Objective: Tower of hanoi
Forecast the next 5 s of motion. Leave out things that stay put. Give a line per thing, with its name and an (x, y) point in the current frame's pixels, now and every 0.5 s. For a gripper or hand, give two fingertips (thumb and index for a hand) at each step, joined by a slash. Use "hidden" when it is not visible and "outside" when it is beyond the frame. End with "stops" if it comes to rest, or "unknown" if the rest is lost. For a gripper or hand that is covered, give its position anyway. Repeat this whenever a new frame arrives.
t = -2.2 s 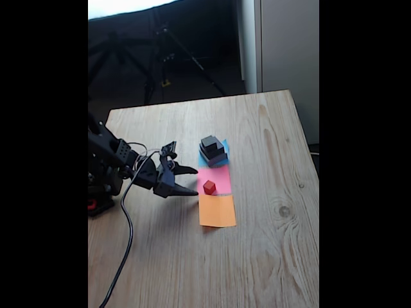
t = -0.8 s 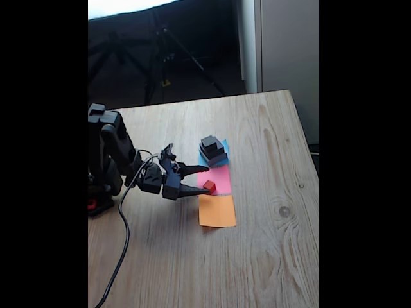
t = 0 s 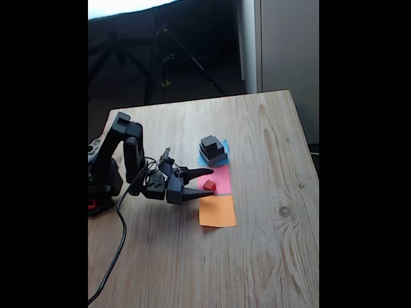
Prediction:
small red cube: (209, 187) (209, 187) (209, 187) (209, 187) (209, 187) (209, 186) (209, 184) (206, 175) (205, 153) (204, 126) (181, 96)
black robot gripper: (214, 171)/(214, 193) (214, 173)/(214, 193) (214, 175)/(214, 193) (214, 177)/(214, 193) (215, 179)/(214, 192) (215, 180)/(215, 191) (215, 178)/(214, 189) (212, 169)/(212, 180) (211, 148)/(211, 159) (210, 123)/(211, 133) (186, 93)/(188, 103)

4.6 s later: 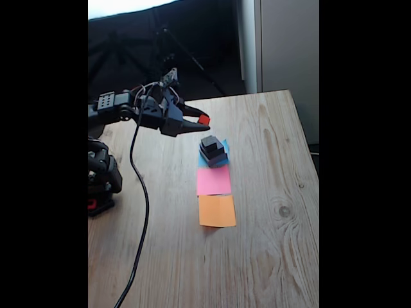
small red cube: (204, 121) (175, 90) (179, 102) (202, 128) (205, 132) (205, 133) (206, 135) (206, 136) stops
black robot gripper: (209, 118)/(211, 128) (180, 87)/(183, 97) (184, 99)/(187, 109) (207, 125)/(209, 133) (210, 128)/(213, 136) (210, 129)/(213, 137) (210, 130)/(214, 138) (210, 129)/(215, 138) (208, 126)/(215, 137) (207, 123)/(214, 134) (203, 118)/(205, 123)

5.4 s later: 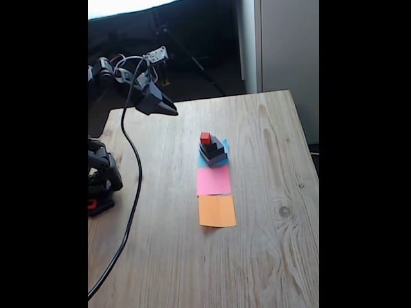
black robot gripper: (177, 110)/(178, 115) (163, 100)/(165, 106) (161, 104)/(161, 111) (168, 120)/(167, 125) (175, 145)/(173, 149) (177, 175)/(175, 179) (172, 182)/(170, 185) (165, 187)/(162, 190) stops

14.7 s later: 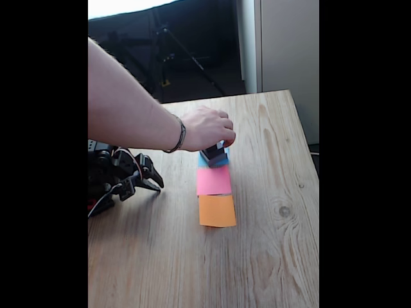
stack of dark grey blocks: (213, 151) (213, 151) (213, 151) (214, 151) (215, 151) (218, 156) (218, 194) (216, 210) (216, 210) hidden hidden
human hand: (201, 136)/(214, 130) (196, 158)/(223, 141) (199, 147)/(220, 135) (202, 142)/(220, 132) (197, 155)/(226, 140) (204, 159)/(230, 144) (205, 190)/(230, 178) (202, 195)/(223, 182) (203, 192)/(221, 179) (204, 199)/(225, 187) (204, 206)/(227, 194)

